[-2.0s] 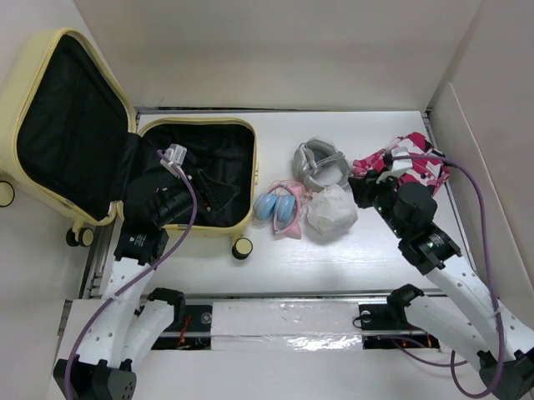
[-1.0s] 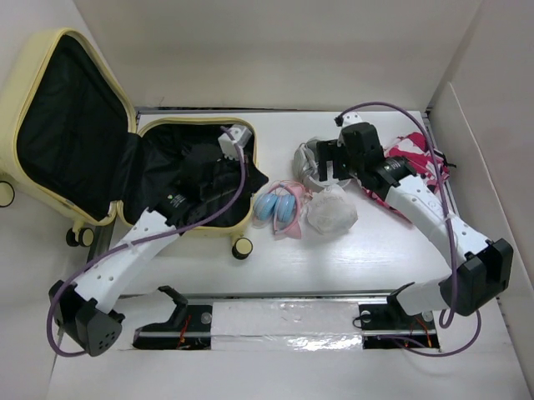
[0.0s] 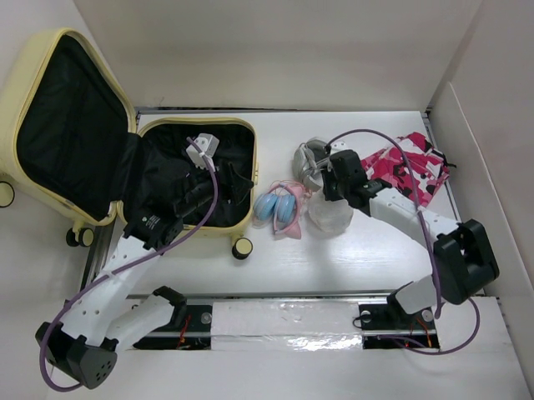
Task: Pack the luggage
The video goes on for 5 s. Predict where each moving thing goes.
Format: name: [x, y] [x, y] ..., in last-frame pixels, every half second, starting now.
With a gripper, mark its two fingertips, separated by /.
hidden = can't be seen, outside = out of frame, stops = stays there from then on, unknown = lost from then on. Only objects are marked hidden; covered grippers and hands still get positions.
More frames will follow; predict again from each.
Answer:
white crumpled bag: [330, 209] [314, 203] [214, 162] [167, 160] [167, 160] [167, 160] [167, 160] [162, 162] stops
gray headphones: [321, 166] [321, 166] [321, 168] [322, 168] [326, 168] [322, 143] [233, 131] [201, 177] [208, 188] stops
blue and pink headphones: [279, 209] [279, 209] [279, 209] [279, 209] [279, 209] [279, 209] [279, 209] [279, 209] [280, 209] [282, 210] [257, 169]
robot's left gripper: [234, 178]/[252, 183] [225, 174]/[243, 178] [182, 167]/[202, 167] [190, 168]/[211, 169] [197, 168]/[218, 169] stops
robot's right gripper: [327, 189]/[332, 188] [317, 183]/[317, 183] [217, 137]/[236, 128] [312, 174]/[325, 172] [311, 187]/[322, 184] [312, 167]/[314, 167] [220, 144]/[224, 141] [267, 167]/[267, 167] [296, 212]/[307, 209] [300, 209]/[300, 208] [290, 172]/[292, 172]

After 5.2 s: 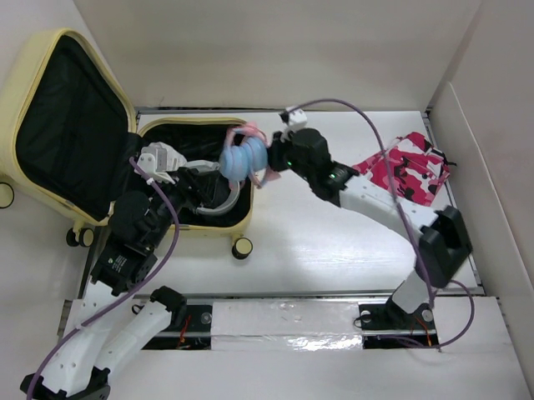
blue and pink headphones: [249, 156] [206, 158] [181, 159] [181, 159] [181, 159] [181, 159] [181, 159] [181, 159] [181, 159] [178, 162] [171, 170]
pink camouflage garment: [401, 176] [401, 176] [401, 176] [392, 174] [376, 174] [366, 179] [366, 179] [369, 180] [332, 162] [257, 150] [206, 165]
robot's left gripper: [199, 169]/[219, 170] [197, 169]/[217, 171] [210, 171]/[215, 172] [216, 173]/[218, 173] [235, 172]/[248, 175] [309, 153]/[330, 156] [311, 176]/[332, 174] [331, 178]/[341, 177] [331, 165]/[335, 165] [208, 126]/[211, 125] [166, 162]/[168, 159]
robot's right gripper: [264, 152]/[266, 151] [269, 149]/[270, 149] [407, 179]/[423, 194] [411, 187]/[415, 194] [353, 192]/[354, 193] [374, 174]/[374, 174] [368, 173]/[378, 173] [363, 175]/[373, 174] [370, 173]/[381, 173] stops

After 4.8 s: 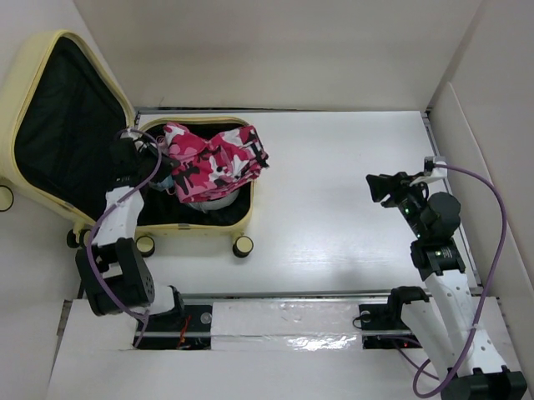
yellow suitcase: [125, 146] [125, 146] [125, 146] [125, 146] [125, 146] [125, 146] [142, 147] [166, 148] [183, 163] [187, 168] [187, 168]
blue and pink headphones: [174, 167] [168, 176] [168, 176] [168, 176] [168, 176] [168, 176] hidden hidden hidden hidden hidden
pink camouflage garment: [214, 162] [194, 168] [192, 166] [191, 166] [191, 166] [191, 166] [192, 166] [193, 166] hidden hidden hidden
robot's left gripper: [176, 165]/[178, 162] [152, 163]/[154, 160] [140, 159]/[143, 156] [130, 173]/[143, 158] [81, 181]/[85, 173] [64, 218]/[75, 195] [57, 202]/[59, 198] [136, 179]/[141, 177] [236, 203]/[258, 214] [161, 122]/[181, 114] [90, 149]/[102, 136]
robot's right gripper: [368, 174]/[379, 174] [364, 176]/[376, 176] [362, 177]/[374, 177] [359, 179]/[370, 178] [353, 183]/[354, 183] [343, 189]/[351, 186] [339, 190]/[347, 188] [339, 189]/[348, 187] [341, 188]/[351, 186] [346, 187]/[346, 187] [340, 190]/[341, 190]

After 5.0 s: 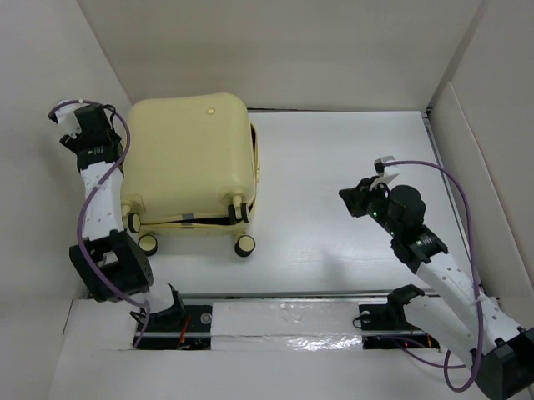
yellow suitcase: [187, 168] [189, 168] [230, 171] [254, 172] [263, 169] [268, 168] [275, 170] [276, 171] [266, 166] [269, 160] [288, 161]
robot's left gripper: [90, 153]/[102, 140] [101, 180]/[111, 169] [153, 198]/[160, 187] [189, 199]/[195, 193] [213, 206]/[215, 205] [259, 235]/[267, 234] [254, 210]/[265, 209] [177, 147]/[186, 134] [181, 193]/[185, 181] [193, 204]/[198, 197] [245, 234]/[254, 230]
robot's right gripper: [341, 190]/[341, 189] [343, 188]/[344, 188] [352, 185]/[357, 184] [335, 154]/[348, 155] [303, 125]/[314, 124] [288, 82]/[312, 81] [356, 141]/[356, 141] [348, 178]/[348, 178] [329, 154]/[330, 154] [311, 114]/[320, 114] [297, 100]/[313, 98]

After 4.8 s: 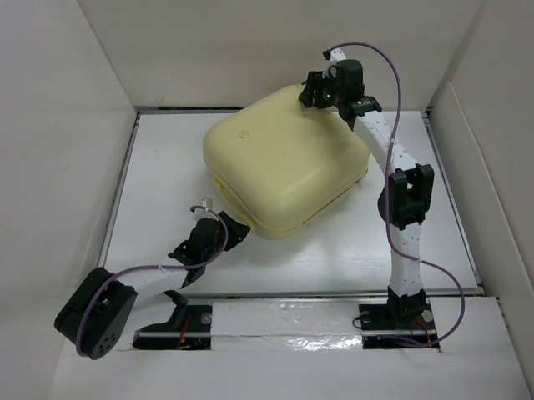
yellow suitcase: [287, 161] [289, 161] [289, 161] [289, 161] [289, 161] [290, 160] [295, 155] [301, 154] [304, 157] [305, 160] [302, 171]
robot's left gripper: [239, 231]/[246, 226] [235, 218]/[243, 214] [239, 226]/[249, 223] [252, 228]/[257, 227] [259, 231]/[262, 231] [264, 228]/[267, 228] [274, 225]/[277, 226] [267, 220]/[270, 220] [278, 225]/[281, 226] [267, 225]/[280, 226] [206, 159]/[220, 149]
robot's right gripper: [300, 98]/[313, 97] [323, 117]/[327, 116] [318, 221]/[322, 217] [311, 226]/[319, 221] [303, 229]/[310, 224] [303, 229]/[303, 229] [299, 236]/[299, 236] [289, 235]/[289, 235] [291, 245]/[291, 245] [280, 240]/[280, 240] [278, 257]/[278, 257]

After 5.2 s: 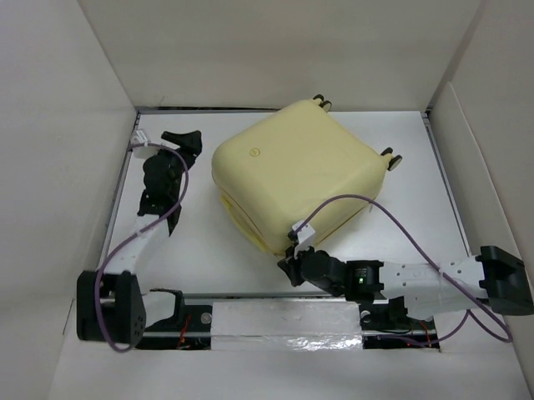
yellow suitcase: [300, 176] [303, 182] [313, 179] [364, 181] [367, 181] [363, 180] [329, 173] [304, 167] stops
robot's left gripper: [188, 146]/[199, 133] [220, 158]/[229, 147] [220, 188]/[229, 177] [269, 212]/[280, 208] [261, 202]/[274, 197] [264, 207]/[278, 204] [262, 217]/[276, 214] [251, 211]/[266, 208] [243, 209]/[252, 208] [243, 213]/[252, 211] [246, 215]/[255, 214]
robot's right gripper: [277, 264]/[277, 264] [298, 265]/[298, 265] [308, 264]/[308, 264] [262, 245]/[262, 245] [367, 164]/[367, 164] [426, 142]/[444, 158] [353, 114]/[368, 119] [310, 117]/[319, 116] [384, 185]/[385, 185] [376, 197]/[384, 200] [374, 190]/[381, 192]

